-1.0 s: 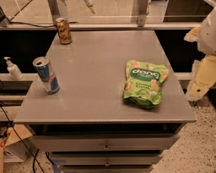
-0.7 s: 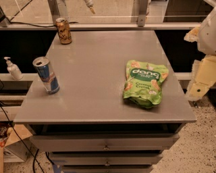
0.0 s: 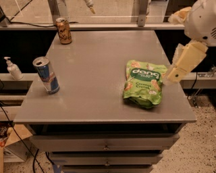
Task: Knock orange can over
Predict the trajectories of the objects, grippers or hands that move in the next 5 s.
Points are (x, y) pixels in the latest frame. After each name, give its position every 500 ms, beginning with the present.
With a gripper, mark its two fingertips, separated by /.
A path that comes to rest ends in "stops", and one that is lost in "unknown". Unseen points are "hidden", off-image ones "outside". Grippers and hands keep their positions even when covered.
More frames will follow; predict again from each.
robot gripper: (166, 83)/(169, 20) (136, 67)/(144, 10) (111, 53)/(124, 4) (93, 43)/(110, 2) (81, 35)/(101, 1) (81, 36)/(101, 2) (76, 38)/(98, 6) (67, 38)/(89, 12) (59, 40)/(82, 20) (55, 41)/(77, 24) (52, 41)/(73, 26)

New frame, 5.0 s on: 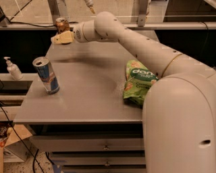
orange can: (64, 31) (64, 31) (64, 31) (64, 31) (64, 31) (61, 31) (58, 28) (55, 22) (48, 15) hidden hidden
robot gripper: (52, 41)/(73, 26) (51, 40)/(71, 26) (50, 39)/(69, 25) (51, 39)/(68, 24) (53, 37)/(65, 24) (55, 34)/(61, 26) (57, 31)/(61, 25) (62, 27)/(65, 23) (72, 22)/(73, 21) (81, 25)/(82, 23) (84, 29)/(85, 27)

